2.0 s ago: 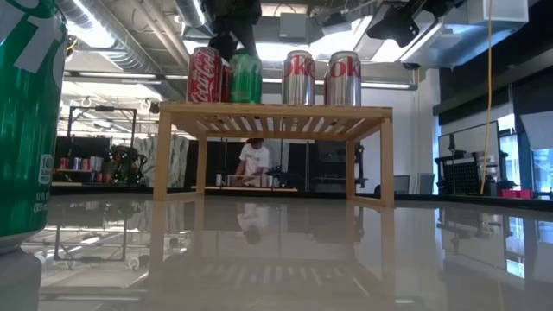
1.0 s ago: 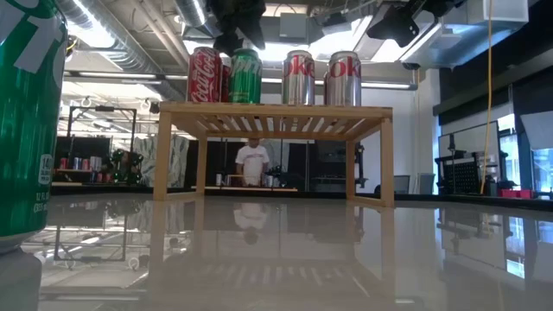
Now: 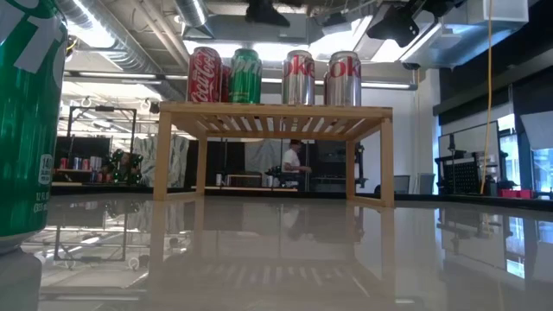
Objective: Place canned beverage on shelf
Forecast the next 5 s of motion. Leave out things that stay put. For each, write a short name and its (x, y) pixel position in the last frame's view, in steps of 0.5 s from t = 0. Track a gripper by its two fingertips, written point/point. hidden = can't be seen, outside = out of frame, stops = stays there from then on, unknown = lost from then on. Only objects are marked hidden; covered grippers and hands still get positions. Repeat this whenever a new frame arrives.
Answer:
robot's left gripper: (290, 26)/(300, 8) outside outside outside outside outside outside outside outside outside (32, 1)/outside

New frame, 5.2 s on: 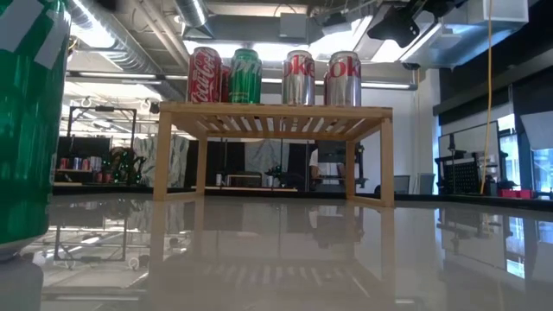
robot's left gripper: (110, 9)/outside (239, 63)/(264, 56) (243, 62)/(256, 60) (245, 77)/(246, 77) (243, 86)/(243, 86) (243, 88)/(243, 88) (242, 91)/(242, 91) (243, 92)/(243, 92) (250, 97)/(250, 97) stops

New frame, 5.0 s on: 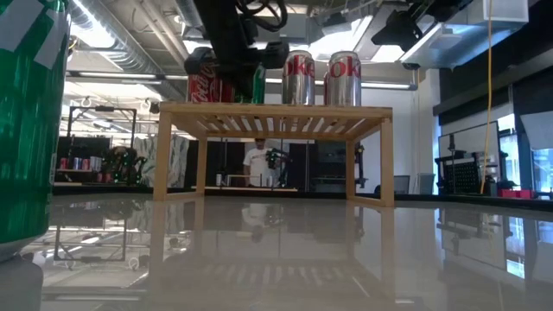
robot's left gripper: (251, 96)/(251, 96) (250, 98)/(250, 98) (257, 92)/(257, 92) (284, 41)/(284, 41) outside (271, 4)/(279, 1) (266, 23)/(271, 15) (256, 32)/(258, 24) (250, 38)/(255, 33) stops

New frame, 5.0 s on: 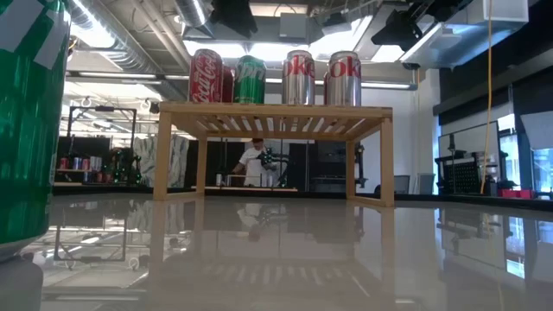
robot's left gripper: (251, 37)/(256, 32) (258, 32)/(261, 23) (256, 34)/(259, 24) (256, 47)/(257, 38) (251, 59)/(253, 49) (251, 73)/(252, 63) (254, 74)/(256, 66) (254, 74)/(256, 67) (257, 81)/(259, 75) stops

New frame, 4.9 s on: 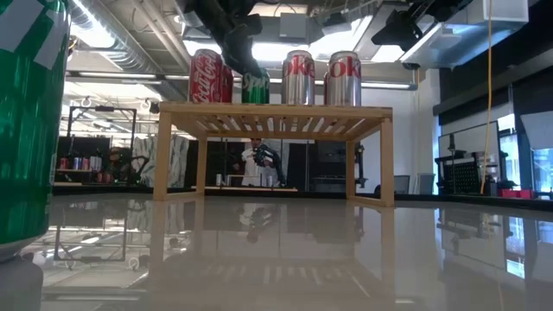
robot's left gripper: (256, 82)/(259, 77) (257, 82)/(260, 77) (258, 81)/(262, 75) (258, 81)/(262, 75) (259, 74)/(265, 66) (275, 11)/outside outside outside outside outside outside
robot's right gripper: (403, 2)/(374, 41) (403, 2)/(374, 41) (403, 2)/(374, 41) (403, 2)/(374, 41) (403, 2)/(374, 41) (403, 2)/(374, 41) (403, 2)/(374, 41) (403, 2)/(374, 41) (402, 1)/(375, 41) outside outside/(458, 16)

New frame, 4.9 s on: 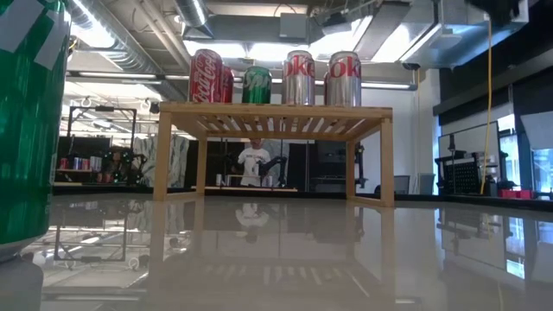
green Sprite can: (28, 121) (28, 121) (28, 121) (28, 121) (28, 121) (28, 121) (28, 121) (28, 121) (35, 121) (52, 122) (66, 123)
robot's left gripper: outside outside outside (3, 9)/outside (8, 47)/outside (2, 83)/outside (4, 84)/outside (2, 83)/outside (12, 78)/outside (95, 86)/outside (118, 91)/outside
robot's right gripper: outside/(460, 1) (471, 10)/(441, 41) (449, 52)/(424, 74) (448, 71)/(424, 91) (449, 78)/(425, 98) (449, 83)/(425, 100) (445, 75)/(422, 95) stops

